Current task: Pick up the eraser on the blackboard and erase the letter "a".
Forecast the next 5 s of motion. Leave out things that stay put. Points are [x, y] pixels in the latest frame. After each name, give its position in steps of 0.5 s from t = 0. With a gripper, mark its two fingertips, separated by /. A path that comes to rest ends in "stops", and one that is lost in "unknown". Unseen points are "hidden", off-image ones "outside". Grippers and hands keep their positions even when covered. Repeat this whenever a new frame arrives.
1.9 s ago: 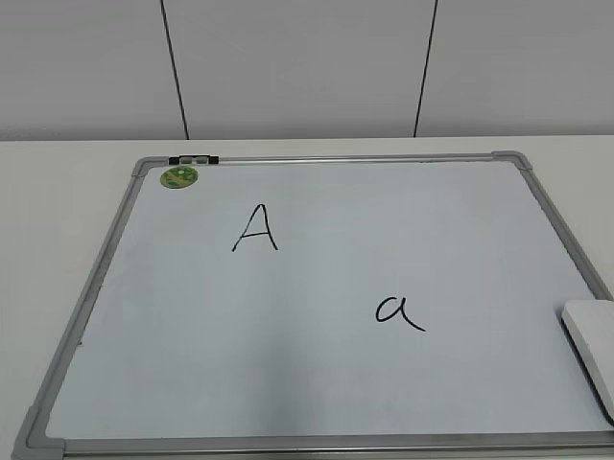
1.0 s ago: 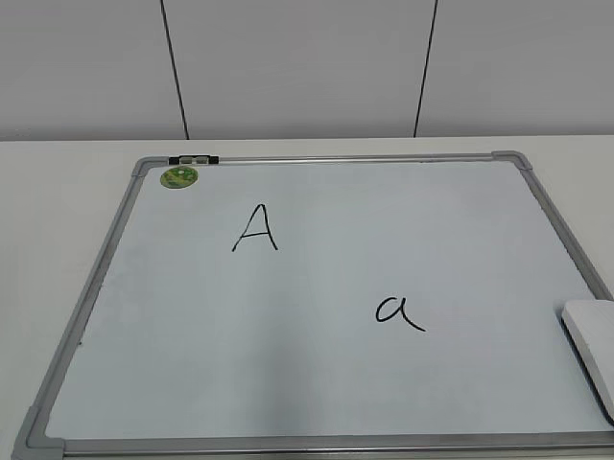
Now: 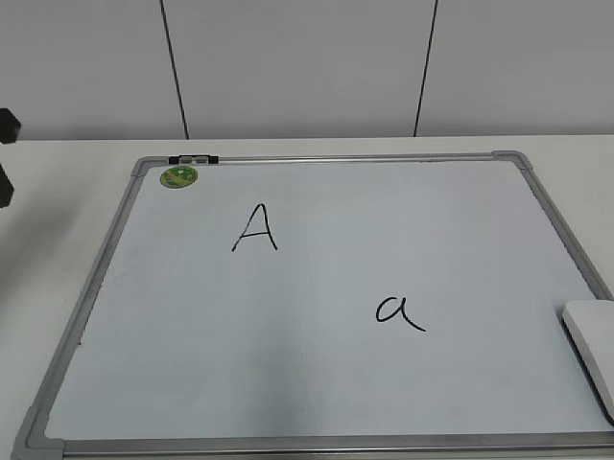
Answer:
robot's left gripper: outside/[6, 195] [49, 218]/[72, 218] [76, 244]/[97, 245] [87, 266]/[107, 266] [81, 265]/[102, 264] [84, 265]/[102, 264] [94, 264]/[96, 264] stops

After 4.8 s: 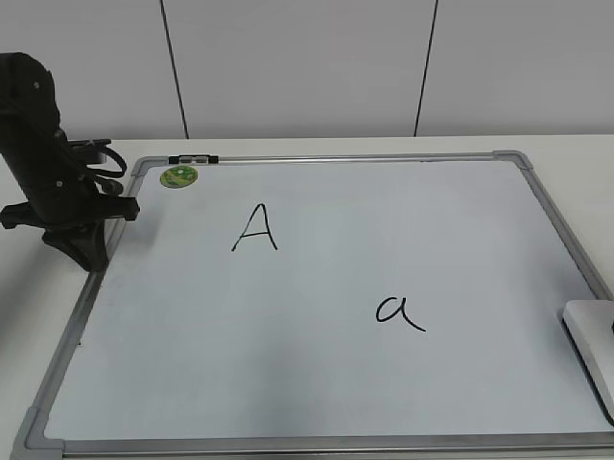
white eraser with black pad: [612, 361] [612, 361] [612, 361] [612, 361] [612, 361] [594, 336] [528, 303] [446, 287] [430, 301] [415, 305] [381, 323]
robot's right gripper: outside [603, 352]/outside [597, 358]/outside [589, 371]/outside [594, 369]/outside [578, 349]/outside [512, 318]/[565, 318] [417, 285]/[463, 276] [405, 303]/[449, 293] [392, 307]/[434, 295] [335, 340]/[378, 322]

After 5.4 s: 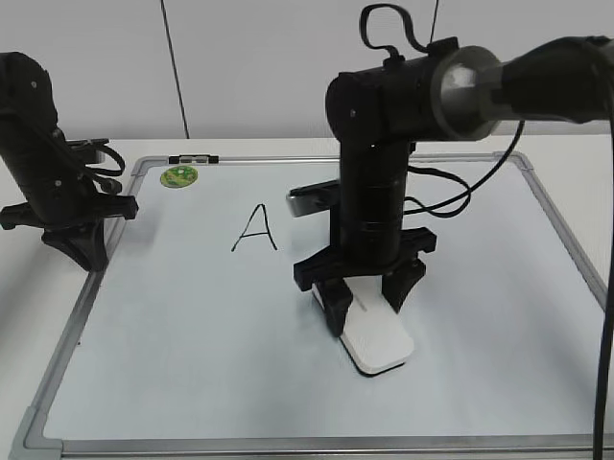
white eraser with black pad: [364, 325] [450, 265] [506, 252] [561, 239] [562, 239] [565, 243] [565, 247] [560, 257] stops
robot's left gripper: [95, 265]/[97, 264] [95, 265]/[97, 264] [95, 265]/[97, 264] [95, 265]/[97, 264] [95, 265]/[98, 264] [95, 265]/[98, 264] [95, 265]/[98, 264] [95, 265]/[98, 264] [95, 265]/[98, 264] [58, 252]/[101, 252] [21, 190]/[75, 190]
robot's right gripper: [339, 329]/[382, 313] [416, 271]/[459, 261] [480, 201]/[530, 192] [543, 237]/[595, 234] [540, 239]/[587, 240] [541, 246]/[587, 244] [542, 246]/[587, 244] [537, 259]/[582, 258] [527, 240]/[584, 240] [527, 217]/[584, 217] [539, 150]/[595, 154]

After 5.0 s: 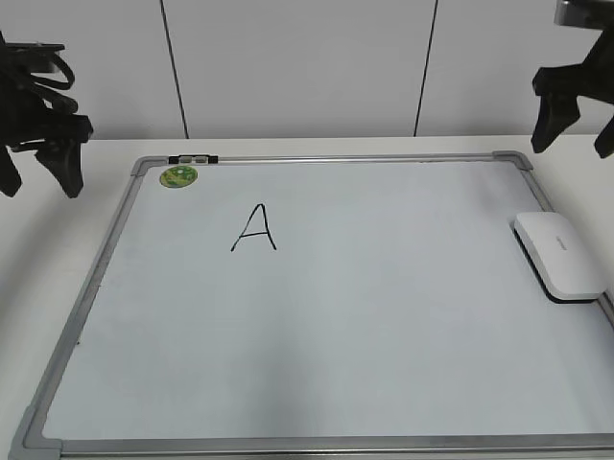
robot's left gripper: [21, 190]/[75, 190] outside/[45, 140] outside outside outside outside outside outside outside outside outside
robot's right gripper: [539, 150]/[595, 154] [591, 147]/outside outside outside outside outside outside outside outside outside outside

